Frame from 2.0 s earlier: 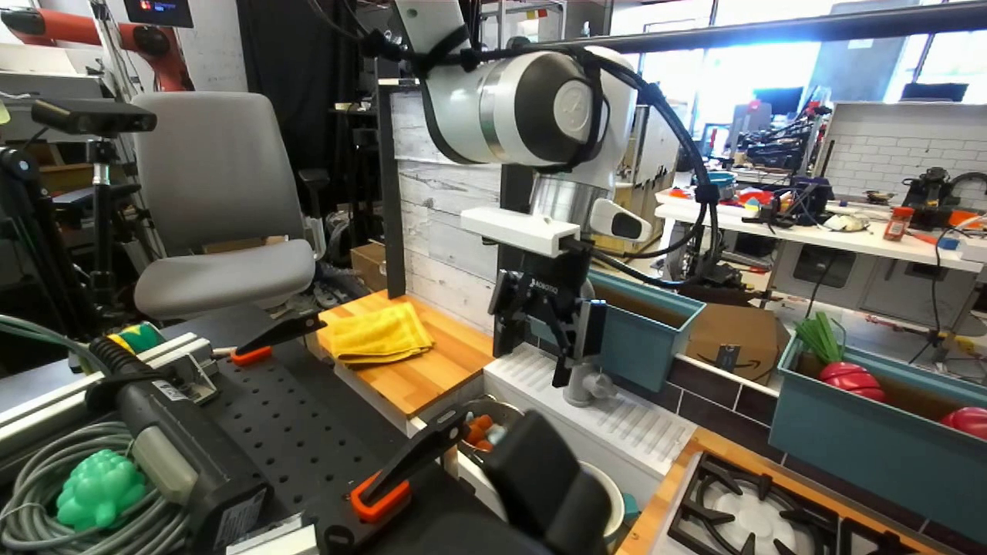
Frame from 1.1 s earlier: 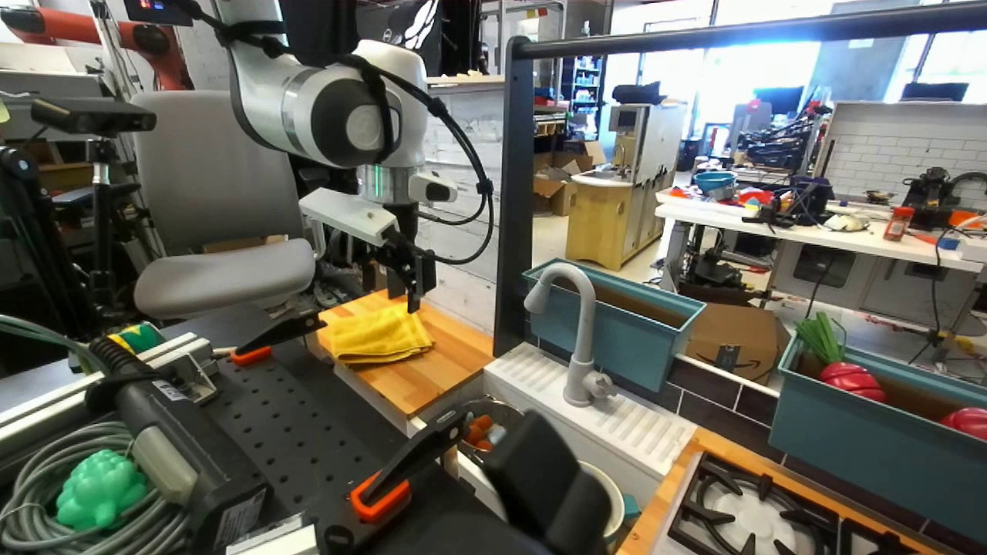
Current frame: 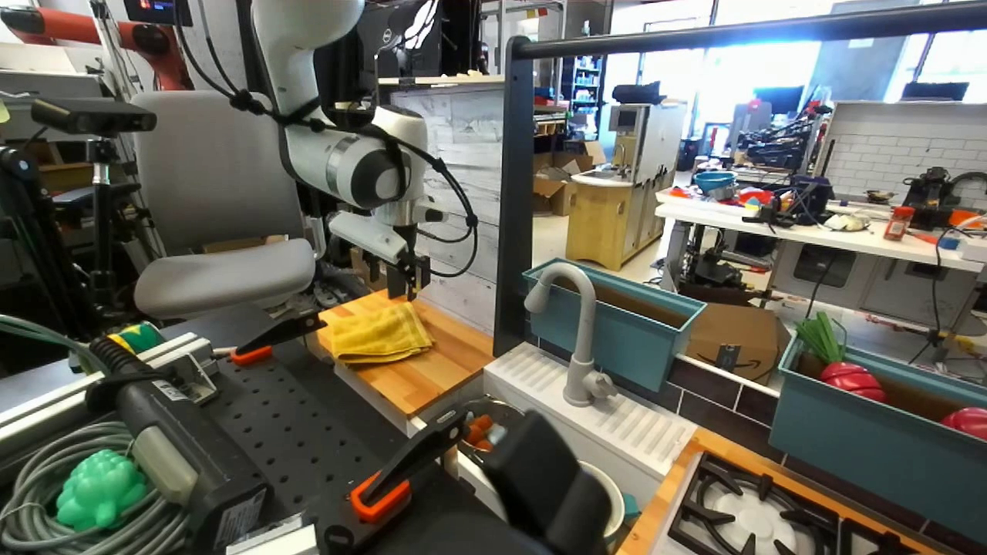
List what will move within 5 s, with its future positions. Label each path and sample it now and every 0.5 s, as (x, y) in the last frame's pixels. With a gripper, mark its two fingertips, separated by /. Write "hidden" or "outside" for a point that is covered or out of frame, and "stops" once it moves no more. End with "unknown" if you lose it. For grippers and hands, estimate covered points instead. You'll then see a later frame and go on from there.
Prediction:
yellow cloth: (378, 335) (378, 335) (378, 335) (379, 336) (379, 336) (376, 330) (373, 325) (373, 322) (369, 319) (379, 323) (412, 342)
gripper: (411, 300)/(377, 283) (412, 324)/(377, 310) (407, 313)/(370, 301) (406, 334)/(366, 326) (410, 343)/(370, 334) (469, 352)/(430, 344) (419, 345)/(380, 341) (407, 341)/(370, 335) (403, 337)/(365, 335) (404, 337)/(367, 334) (448, 360)/(407, 360)

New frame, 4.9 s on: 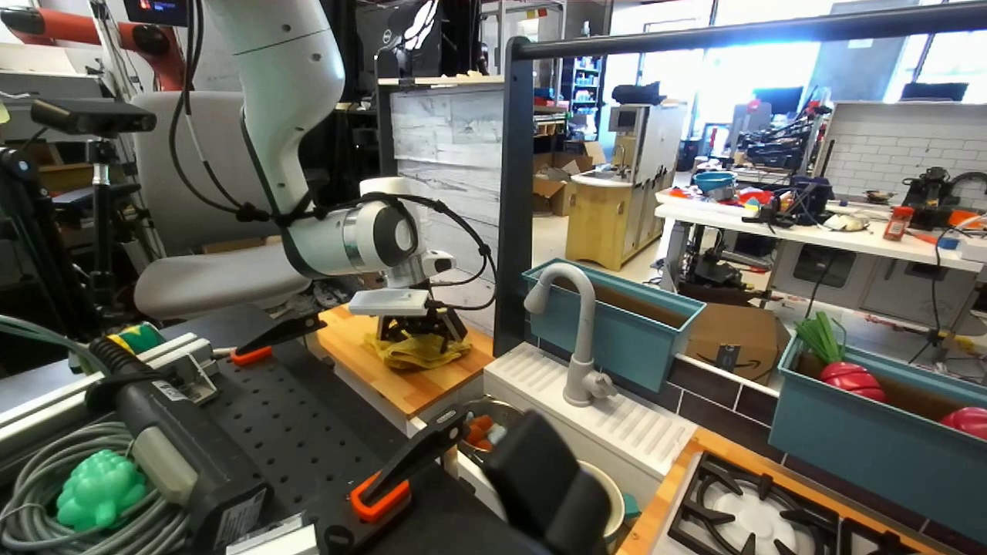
yellow cloth: (418, 344) (373, 330) (365, 328) (426, 358) (387, 338) (368, 313) (426, 334) (388, 333) (359, 335) (397, 360) (404, 365)
gripper: (448, 360)/(408, 359) (394, 344)/(354, 343) (377, 341)/(340, 337) (453, 378)/(415, 373) (418, 362)/(382, 357) (395, 333)/(363, 325) (452, 355)/(421, 345) (417, 362)/(383, 354) (369, 354)/(334, 348) (429, 383)/(390, 379) (436, 385)/(394, 386)

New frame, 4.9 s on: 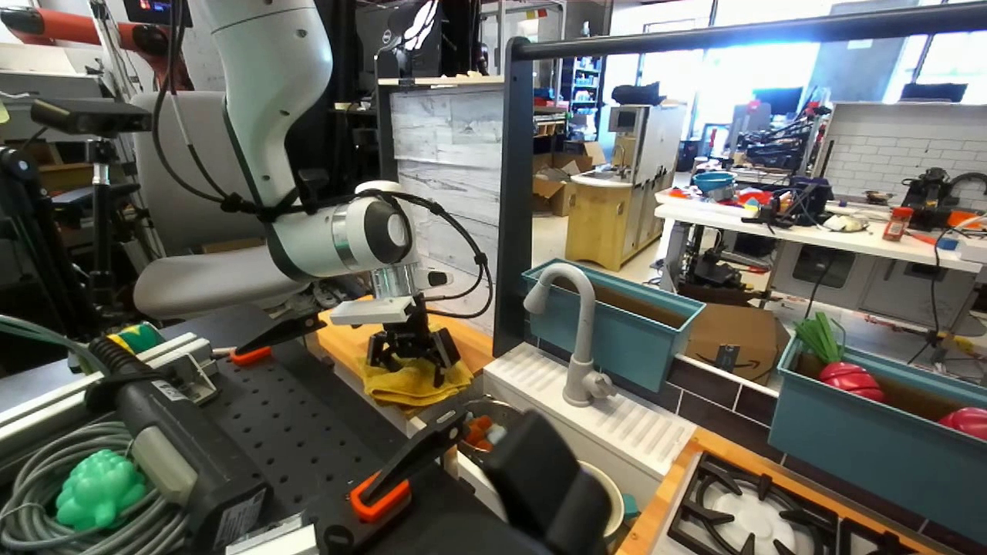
yellow cloth: (416, 375) (372, 337) (381, 334) (395, 333) (368, 316) (391, 320) (421, 334) (372, 325) (373, 333) (406, 349) (362, 331)
gripper: (442, 390)/(401, 390) (403, 353)/(364, 356) (417, 349)/(381, 350) (431, 356)/(397, 354) (389, 331)/(356, 329) (418, 340)/(386, 337) (447, 345)/(412, 348) (374, 333)/(337, 337) (395, 346)/(361, 348) (435, 369)/(401, 367) (371, 346)/(338, 342)

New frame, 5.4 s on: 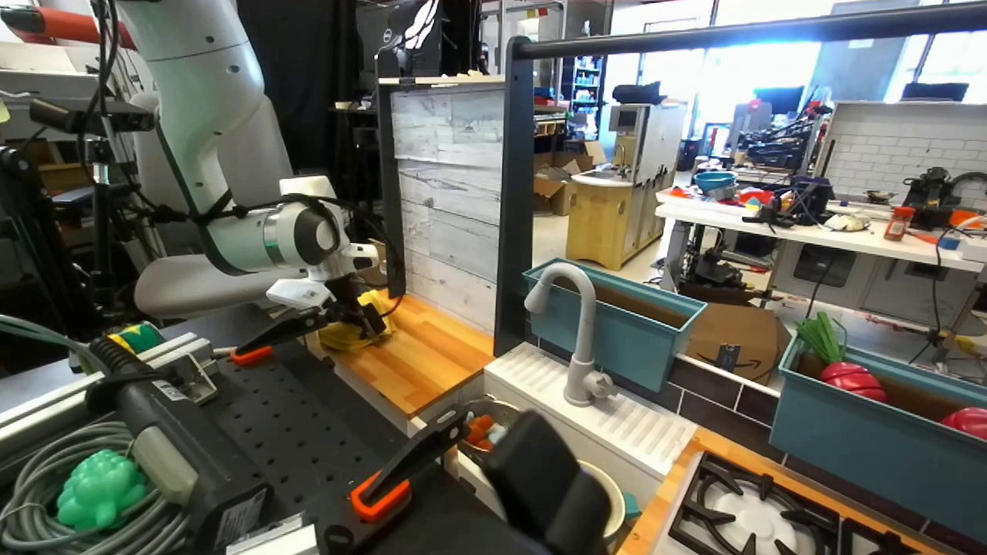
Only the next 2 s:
yellow cloth: (353, 324) (360, 325) (367, 327) (383, 331) (423, 353)
gripper: (371, 348)/(340, 340) (424, 371)/(398, 358) (382, 350)/(353, 340) (389, 348)/(359, 341) (463, 377)/(429, 374)

